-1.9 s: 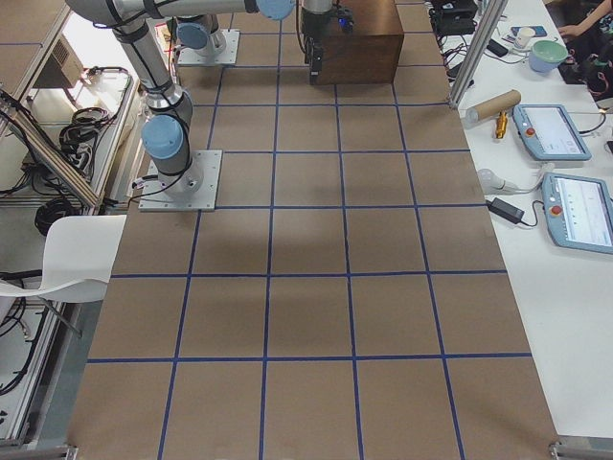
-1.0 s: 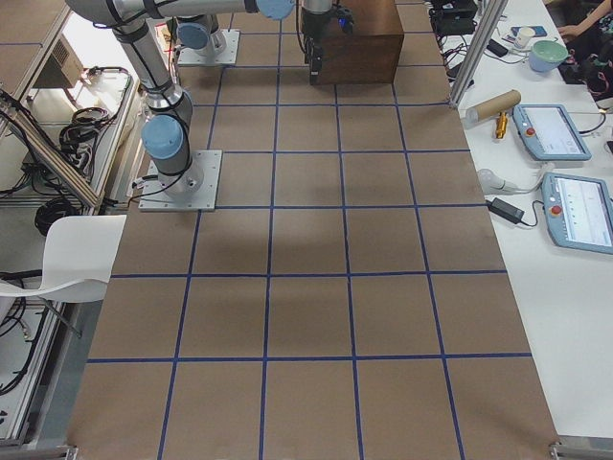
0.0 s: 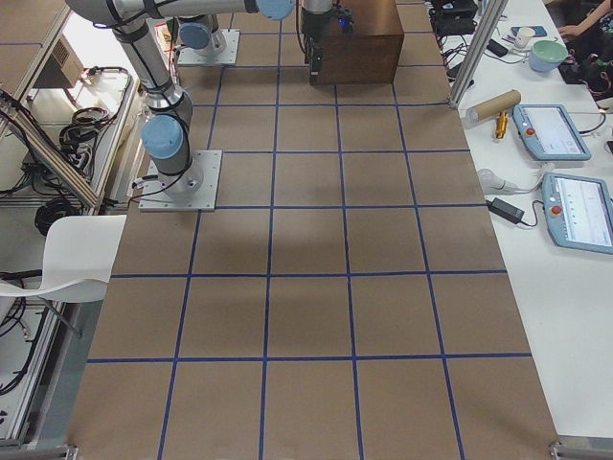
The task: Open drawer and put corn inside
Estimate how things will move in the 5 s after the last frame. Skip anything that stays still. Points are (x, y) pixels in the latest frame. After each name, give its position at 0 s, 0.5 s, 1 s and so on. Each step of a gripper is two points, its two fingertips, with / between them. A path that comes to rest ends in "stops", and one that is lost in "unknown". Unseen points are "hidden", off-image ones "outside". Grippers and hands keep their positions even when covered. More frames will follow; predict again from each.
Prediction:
robot's left gripper: outside outside outside outside outside (342, 2)/(344, 6) (341, 7)/(343, 9) (341, 9)/(343, 12) stops

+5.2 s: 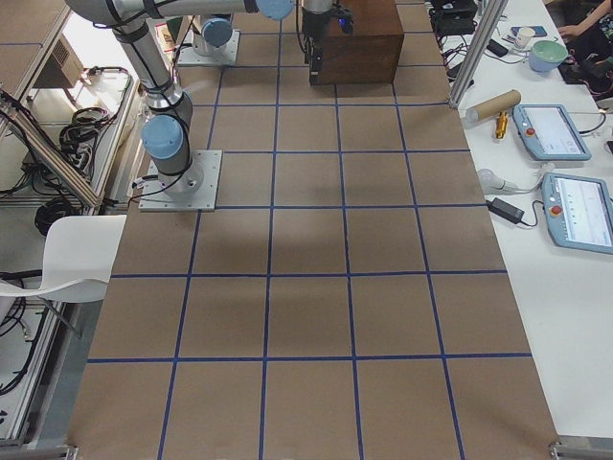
robot's left gripper: (340, 14)/(342, 16) (339, 12)/(341, 15) (337, 9)/(340, 11) (336, 6)/(339, 9) (335, 4)/(338, 7) (334, 2)/(337, 5) outside/(337, 2) outside outside outside outside

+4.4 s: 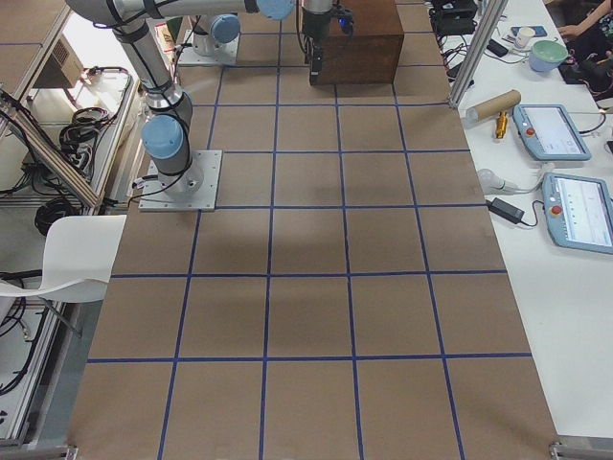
robot's left gripper: outside outside outside/(336, 8) (334, 3)/(334, 11) (334, 4)/(334, 11) (334, 7)/(334, 10) (334, 7)/(334, 10) outside outside outside outside

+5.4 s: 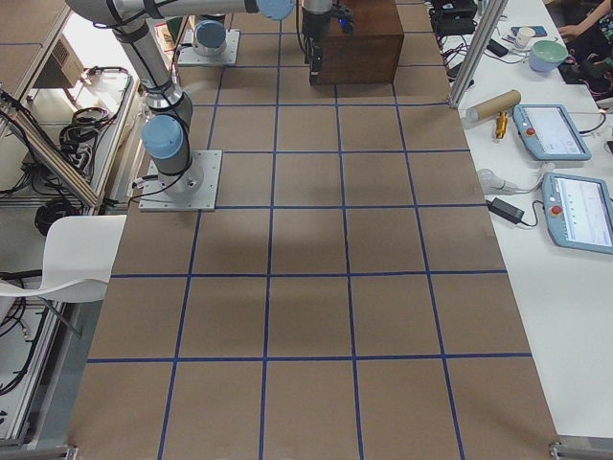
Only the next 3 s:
robot's left gripper: outside/(347, 0) outside/(348, 1) outside outside outside outside outside

